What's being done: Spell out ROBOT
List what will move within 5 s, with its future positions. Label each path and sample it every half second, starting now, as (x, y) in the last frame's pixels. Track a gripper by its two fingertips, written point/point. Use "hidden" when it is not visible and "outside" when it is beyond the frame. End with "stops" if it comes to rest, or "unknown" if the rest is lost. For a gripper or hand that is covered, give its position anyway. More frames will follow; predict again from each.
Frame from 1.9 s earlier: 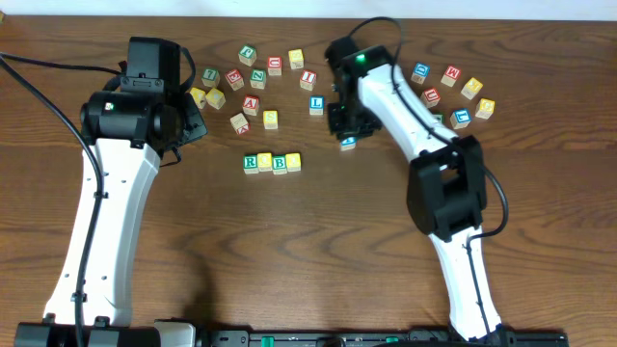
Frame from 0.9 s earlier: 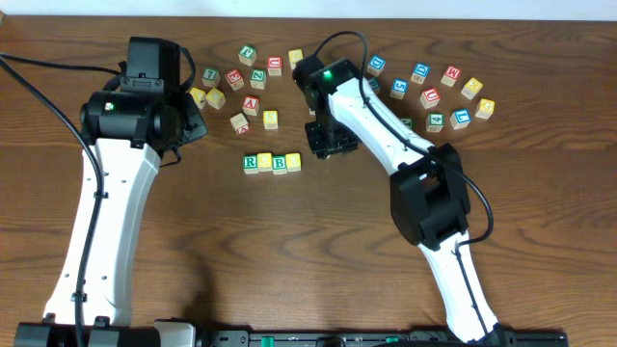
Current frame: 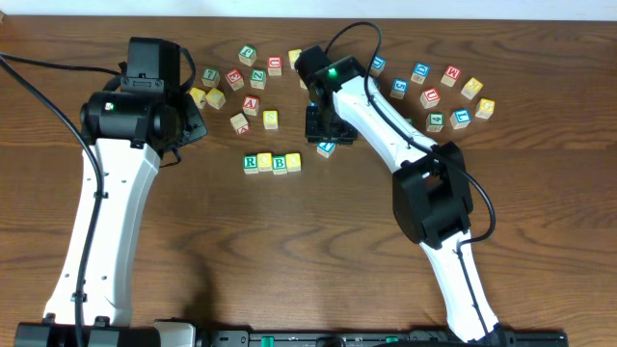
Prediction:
blue T block: (326, 147) (328, 149) (332, 157) stops
green R block: (251, 164) (251, 164) (251, 164) (251, 164) (251, 164) (251, 164) (251, 164) (251, 164) (253, 164) (260, 164) (272, 164)
yellow O block: (264, 162) (264, 162) (264, 162) (264, 162) (264, 162) (264, 162) (264, 162) (264, 162) (267, 162) (274, 162) (285, 162)
green B block: (279, 165) (279, 165) (279, 165) (279, 165) (279, 165) (279, 165) (279, 165) (279, 165) (281, 165) (288, 165) (300, 165)
yellow O block: (293, 162) (293, 162) (293, 162) (293, 162) (293, 162) (293, 162) (293, 162) (293, 162) (295, 162) (302, 162) (314, 163)
robot's left gripper: (179, 129)/(195, 123) (179, 129)/(195, 123) (179, 129)/(195, 123) (180, 133)/(195, 127) (187, 136)/(202, 131) (207, 146)/(209, 145) (231, 149)/(233, 149) (246, 147)/(248, 147) (240, 151)/(241, 151) (252, 152)/(254, 152) (265, 154)/(267, 154)
robot's right gripper: (319, 140)/(338, 141) (323, 144)/(336, 145) (323, 153)/(334, 152) (328, 155)/(343, 154) (326, 150)/(343, 149) (324, 140)/(347, 138) (342, 132)/(363, 132) (360, 127)/(381, 129) stops

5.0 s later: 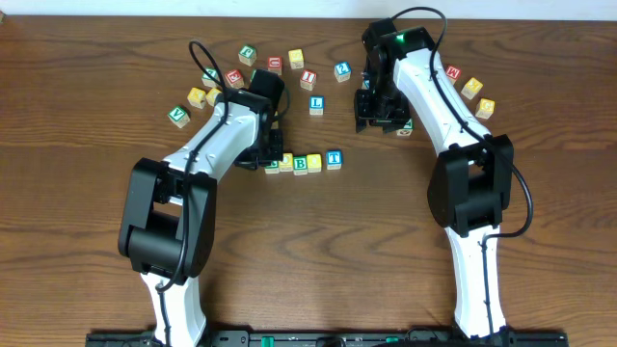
blue T block: (334, 160) (342, 160) (349, 161) stops
green R block: (272, 164) (285, 164) (292, 162) stops
yellow O block: (285, 162) (300, 163) (307, 161) stops
green B block: (300, 165) (314, 166) (321, 165) stops
yellow O block: (314, 163) (328, 164) (335, 164) stops
robot's left gripper: (265, 154)/(267, 154) (279, 154)/(280, 154) (286, 151)/(288, 151) (275, 151)/(276, 150) (217, 129)/(219, 128) (199, 133)/(201, 132) stops
robot's right gripper: (359, 130)/(381, 130) (360, 137)/(382, 138) (359, 135)/(379, 136) (332, 126)/(349, 125) (309, 127)/(311, 127) (303, 146)/(303, 146) (306, 151)/(306, 151) (301, 145)/(302, 145) (292, 146)/(292, 146) (292, 151)/(292, 151) (304, 139)/(304, 139)

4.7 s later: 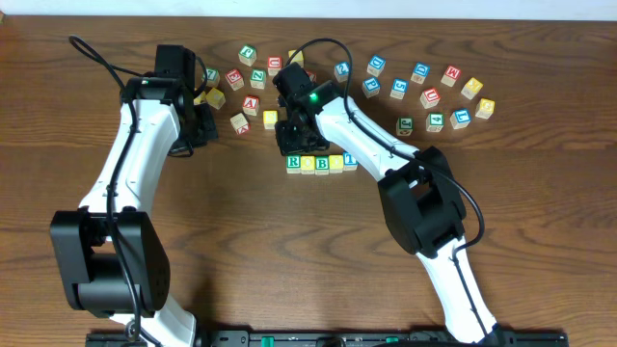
robot's left gripper: (199, 134)/(201, 134) (199, 134)/(201, 134) (199, 134)/(201, 134) (199, 134)/(201, 134) (199, 134)/(201, 134) (196, 129)/(198, 128) (154, 121)/(204, 108) stops
robot's right gripper: (291, 148)/(291, 148) (327, 133)/(327, 133) (345, 141)/(345, 141) (349, 147)/(349, 147) (347, 148)/(347, 148) (360, 125)/(361, 125) (391, 100)/(410, 101) (413, 97)/(466, 103) (416, 102)/(471, 108) (415, 101)/(469, 105) (443, 84)/(505, 76)

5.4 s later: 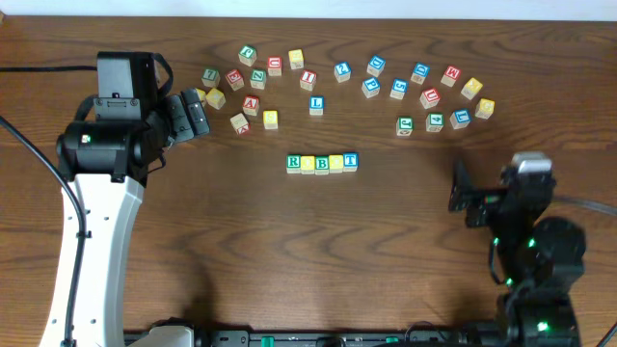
robot's left gripper: (150, 122)/(204, 108) (150, 122)/(204, 108) (150, 122)/(204, 108) (150, 122)/(204, 108) (146, 124)/(201, 109) (123, 149)/(182, 132) (142, 193)/(198, 186) (151, 200)/(205, 195) stops
robot's right gripper: (457, 160)/(516, 156) (442, 192)/(496, 187) (440, 198)/(492, 193) stops

